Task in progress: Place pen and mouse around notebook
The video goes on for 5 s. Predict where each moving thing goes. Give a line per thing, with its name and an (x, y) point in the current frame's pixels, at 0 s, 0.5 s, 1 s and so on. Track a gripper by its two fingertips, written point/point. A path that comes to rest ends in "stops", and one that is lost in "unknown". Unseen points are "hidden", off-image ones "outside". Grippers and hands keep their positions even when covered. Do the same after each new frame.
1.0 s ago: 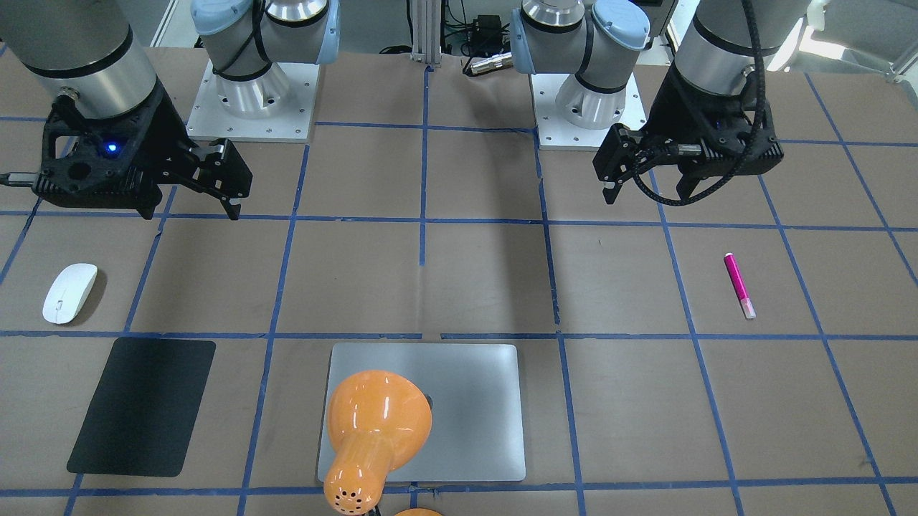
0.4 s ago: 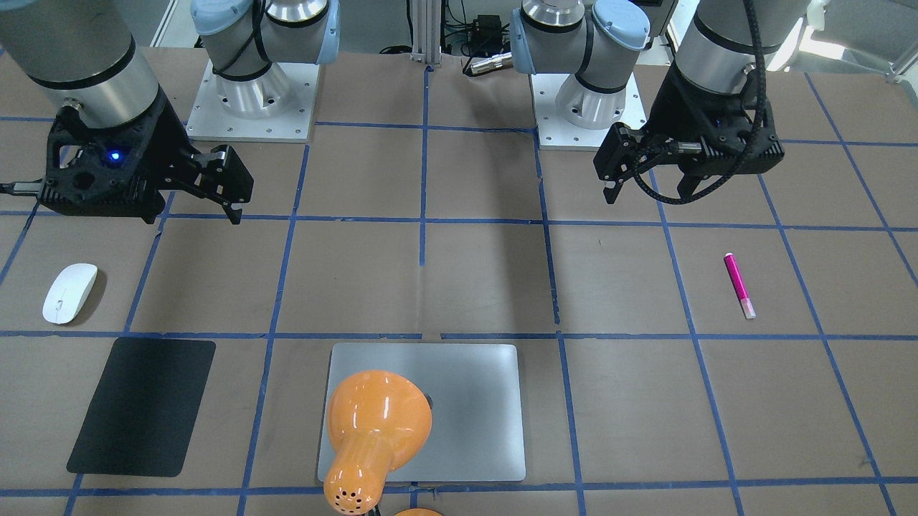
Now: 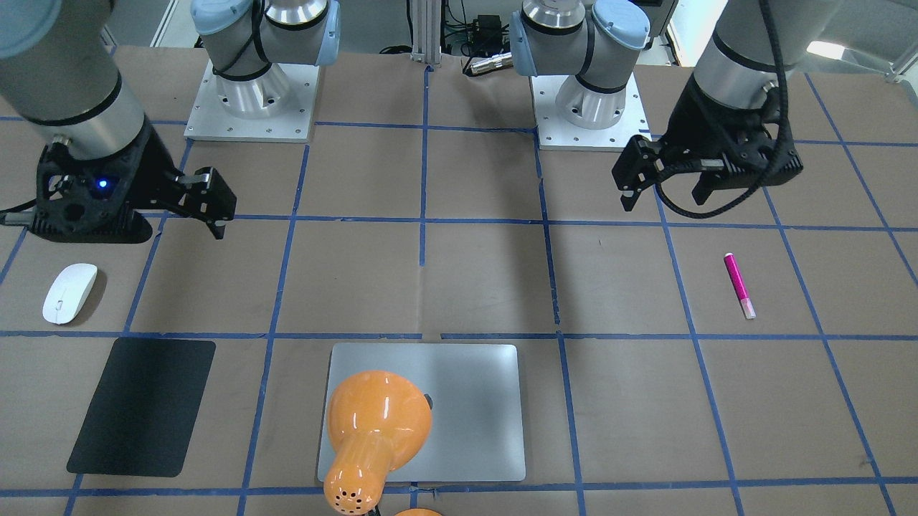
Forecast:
white computer mouse: (70, 292) (70, 292) (70, 292) (70, 292) (69, 295) (63, 309) (57, 324) (80, 353) (117, 390) (138, 409) (141, 409)
pink pen with white cap: (739, 285) (739, 285) (739, 285) (739, 285) (735, 285) (709, 285) (684, 284) (600, 282) (489, 279) (428, 279) (422, 280)
robot's left gripper: (698, 204)/(635, 210) (756, 250)/(703, 253) (767, 278)/(720, 276) (760, 290)/(718, 288) (745, 294)/(729, 294) (741, 292)/(732, 292) (709, 290)/(701, 293) (594, 290)/(588, 297) (476, 276)/(473, 284) (434, 279)/(432, 287) (437, 270)/(428, 297)
robot's right gripper: (208, 243)/(133, 242) (97, 278)/(31, 275) (90, 282)/(35, 279) (101, 282)/(51, 280) (105, 290)/(56, 288) (95, 294)/(59, 293) (85, 310)/(49, 307) (117, 379)/(78, 377) (157, 404)/(121, 402) (171, 406)/(117, 403) (166, 394)/(105, 392)

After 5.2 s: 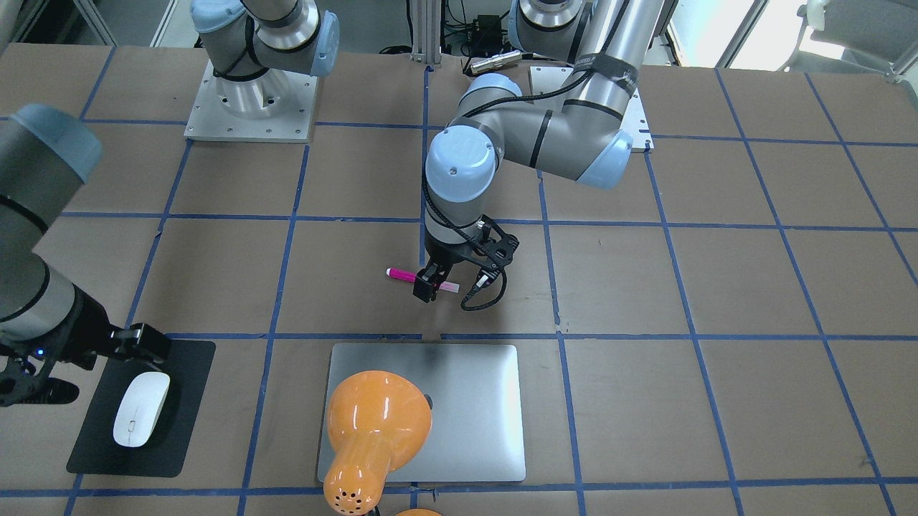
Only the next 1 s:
robot's left gripper: (455, 262)/(432, 295) (535, 232)/(486, 252) (600, 178)/(536, 182)
robot's right gripper: (169, 363)/(104, 363) (193, 254)/(116, 253) (236, 233)/(157, 230)

